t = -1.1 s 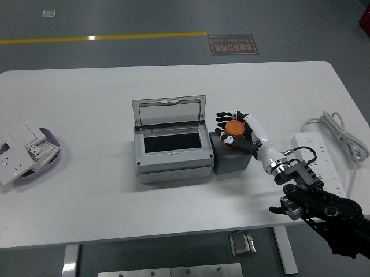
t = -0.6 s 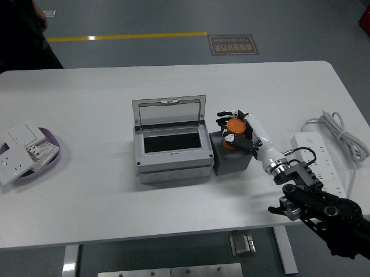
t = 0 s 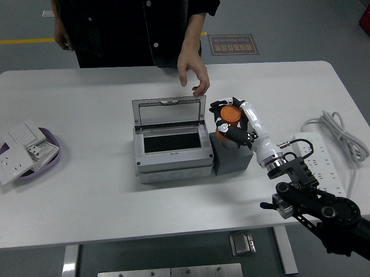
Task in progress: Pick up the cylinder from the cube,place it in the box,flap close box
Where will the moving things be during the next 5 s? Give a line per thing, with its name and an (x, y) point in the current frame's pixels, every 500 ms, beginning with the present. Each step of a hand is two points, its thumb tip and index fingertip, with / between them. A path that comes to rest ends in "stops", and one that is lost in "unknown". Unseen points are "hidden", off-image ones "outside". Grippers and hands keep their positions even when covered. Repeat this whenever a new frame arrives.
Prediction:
orange cylinder: (228, 123) (200, 125) (189, 133) (188, 138) (179, 142) (167, 144) (166, 141) stops
transparent hinged lid of grey box: (169, 111) (169, 111) (169, 111) (169, 111) (169, 111) (169, 111) (169, 112) (169, 113) (170, 119) (172, 138) (172, 143)
white and black robot hand: (218, 121)/(210, 105) (185, 129)/(176, 117) (173, 141)/(164, 132) (172, 148)/(161, 135) (167, 153)/(156, 132) (158, 154)/(153, 123) (152, 142)/(151, 104) (160, 123)/(160, 89) (162, 131)/(163, 100) (162, 155)/(160, 125) (181, 139)/(181, 111)
human hand on the left: (72, 50)/(66, 49) (128, 84)/(114, 102) (149, 99)/(134, 126) (147, 99)/(135, 126) (147, 99)/(135, 126) (148, 99)/(135, 126) (149, 99)/(135, 126) (148, 99)/(134, 127) (144, 98)/(131, 126) (126, 94)/(115, 120) (65, 68)/(60, 89)
human hand on the right: (184, 85)/(195, 94) (185, 97)/(206, 109) (186, 97)/(207, 115) (186, 96)/(207, 117) (187, 96)/(206, 119) (187, 96)/(207, 118) (186, 96)/(208, 116) (186, 96)/(208, 115) (187, 96)/(207, 115) (184, 99)/(202, 113) (153, 81)/(162, 88)

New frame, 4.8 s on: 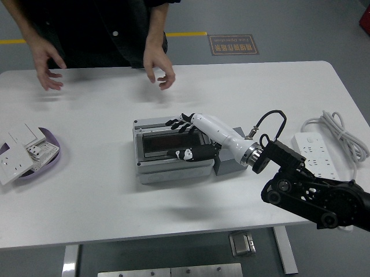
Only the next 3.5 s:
white and black robot hand: (168, 153)/(166, 124) (202, 117)/(204, 92) (237, 113)/(240, 97) (247, 105)/(249, 93) (249, 100)/(251, 90) (249, 98)/(251, 87) (250, 98)/(252, 87) (251, 99)/(254, 87)

